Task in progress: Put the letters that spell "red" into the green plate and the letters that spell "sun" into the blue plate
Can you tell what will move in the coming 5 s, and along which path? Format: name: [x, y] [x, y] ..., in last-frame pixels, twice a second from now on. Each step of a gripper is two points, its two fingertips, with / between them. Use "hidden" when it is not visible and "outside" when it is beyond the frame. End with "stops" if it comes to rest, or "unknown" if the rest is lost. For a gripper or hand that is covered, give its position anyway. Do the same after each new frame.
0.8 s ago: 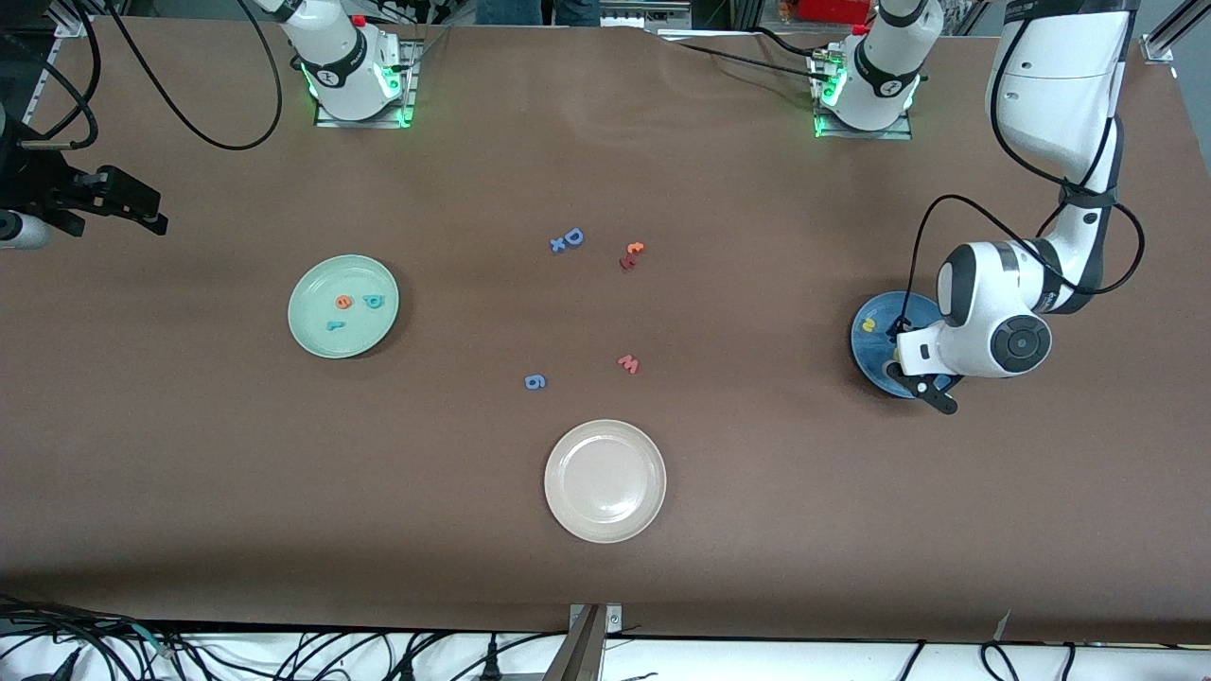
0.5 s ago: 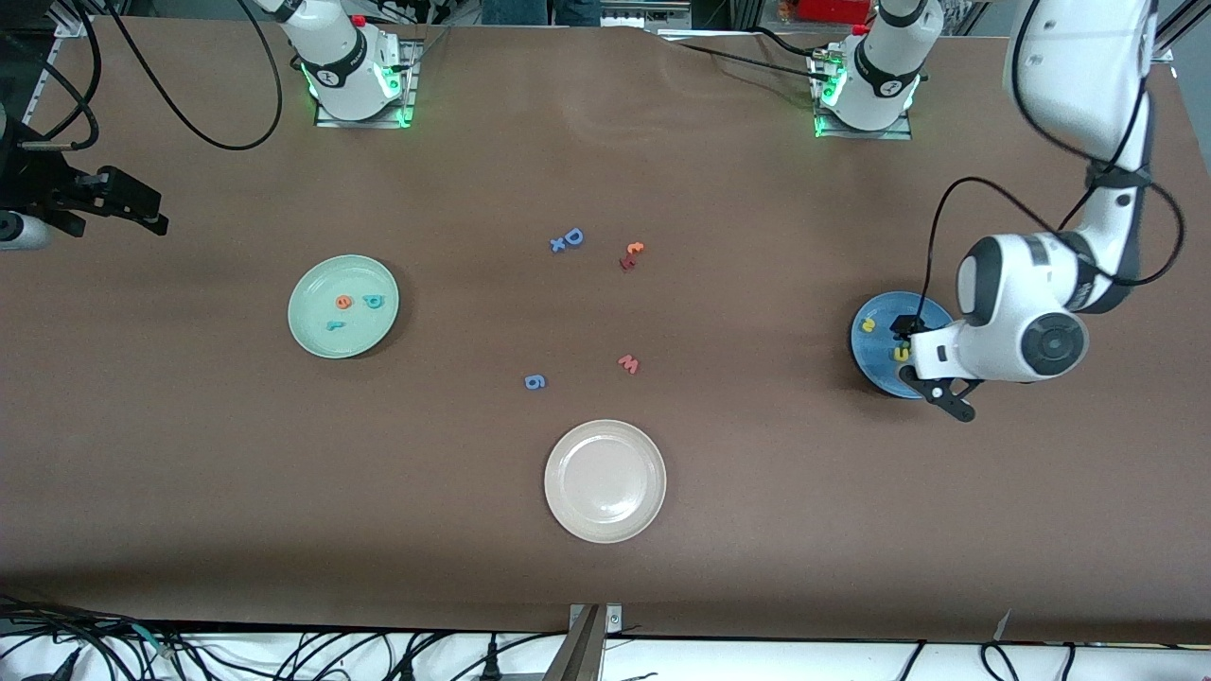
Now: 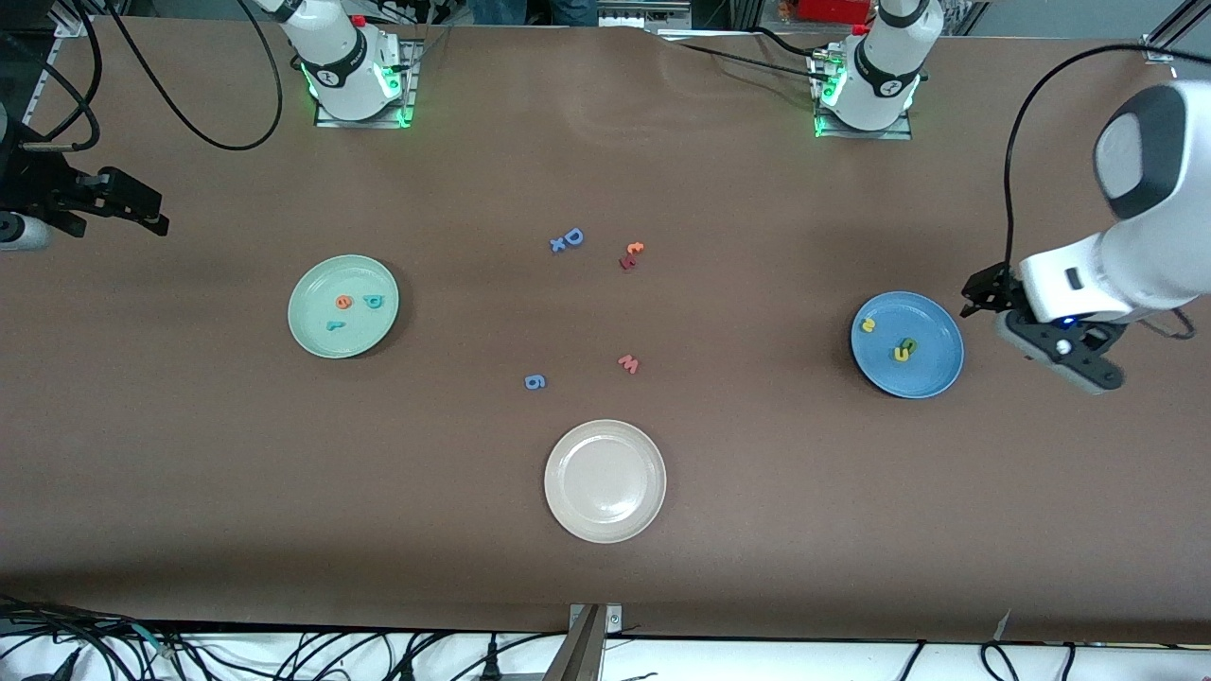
robot's left gripper: [965, 312]/[1025, 351] [957, 303]/[1026, 320] [959, 301]/[1028, 316] [972, 307]/[1043, 316] stops
robot's right gripper: [86, 230]/[162, 228] [85, 230]/[162, 228] [85, 230]/[162, 228] [86, 230]/[162, 228] [85, 230]/[162, 228] [86, 230]/[163, 228] [87, 228]/[163, 227] [79, 214]/[154, 215] [80, 230]/[153, 232] [72, 232]/[147, 234] [60, 216]/[136, 217]

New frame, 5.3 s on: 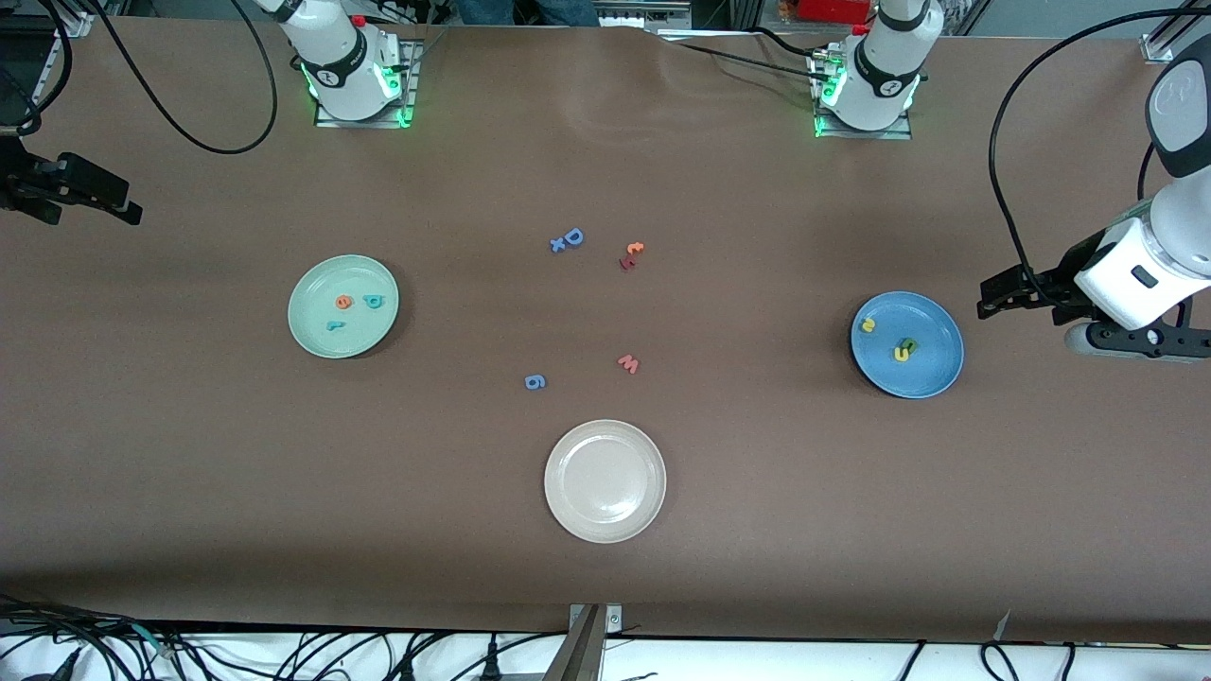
robot's left gripper: [982, 310]/[1051, 316] [979, 310]/[1048, 316] [977, 305]/[1047, 312] [973, 297]/[1041, 304] [972, 298]/[1040, 304] [970, 301]/[1038, 308] [968, 299]/[1036, 306] [972, 299]/[1041, 306] [978, 286]/[1047, 293] [1005, 272]/[1077, 279] [1005, 280]/[1076, 286]

